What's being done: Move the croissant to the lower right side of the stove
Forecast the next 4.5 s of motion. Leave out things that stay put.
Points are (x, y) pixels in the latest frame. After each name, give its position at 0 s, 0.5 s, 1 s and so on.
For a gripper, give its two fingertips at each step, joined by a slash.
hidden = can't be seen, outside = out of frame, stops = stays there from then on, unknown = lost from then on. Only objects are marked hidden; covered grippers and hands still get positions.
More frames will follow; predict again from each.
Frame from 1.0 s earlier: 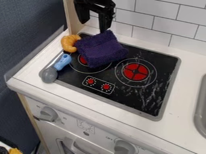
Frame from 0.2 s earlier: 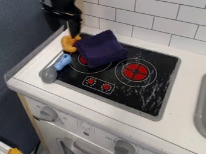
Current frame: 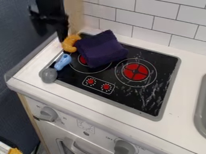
orange toy croissant: (70, 43) (70, 43) (69, 44) (67, 37) (65, 31) (72, 29) (112, 49) (138, 81) (136, 87) (135, 94)
black robot gripper: (42, 35)/(62, 42) (51, 41)/(69, 45) (58, 45)/(73, 48) (56, 38)/(71, 42) (53, 31)/(69, 35) (59, 29)/(76, 35) (99, 45)/(119, 58) (125, 75)/(142, 88) (122, 79)/(141, 93) (120, 82)/(140, 99)

